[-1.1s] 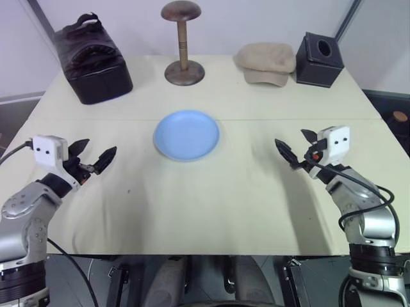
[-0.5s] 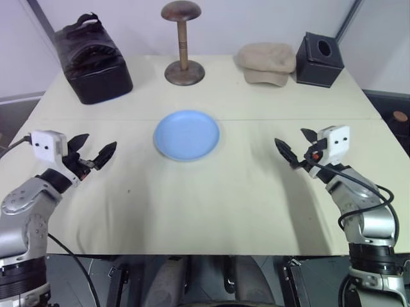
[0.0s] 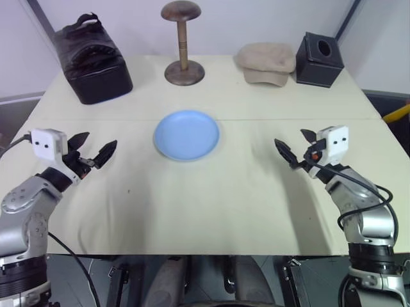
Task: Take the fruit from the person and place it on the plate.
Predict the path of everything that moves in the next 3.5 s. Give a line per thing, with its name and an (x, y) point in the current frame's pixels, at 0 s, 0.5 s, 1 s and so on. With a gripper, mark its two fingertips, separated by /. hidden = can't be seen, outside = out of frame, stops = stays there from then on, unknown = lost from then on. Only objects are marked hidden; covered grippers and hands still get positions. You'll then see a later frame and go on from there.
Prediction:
yellow banana: (401, 112) hidden (297, 59) (296, 66) (297, 65) (275, 74) (207, 102) (173, 123)
left gripper: (90, 132)/(117, 140) (90, 132)/(117, 140) (90, 123)/(118, 132) (125, 90)/(143, 113) (141, 92)/(158, 113) (139, 102)/(156, 122) (127, 115)/(146, 133) (121, 120)/(143, 136)
right gripper: (274, 139)/(300, 129) (274, 138)/(299, 128) (274, 138)/(299, 129) (275, 127)/(301, 118) (273, 82)/(298, 78) (250, 91)/(268, 87) (195, 125)/(209, 116) (178, 139)/(190, 121)

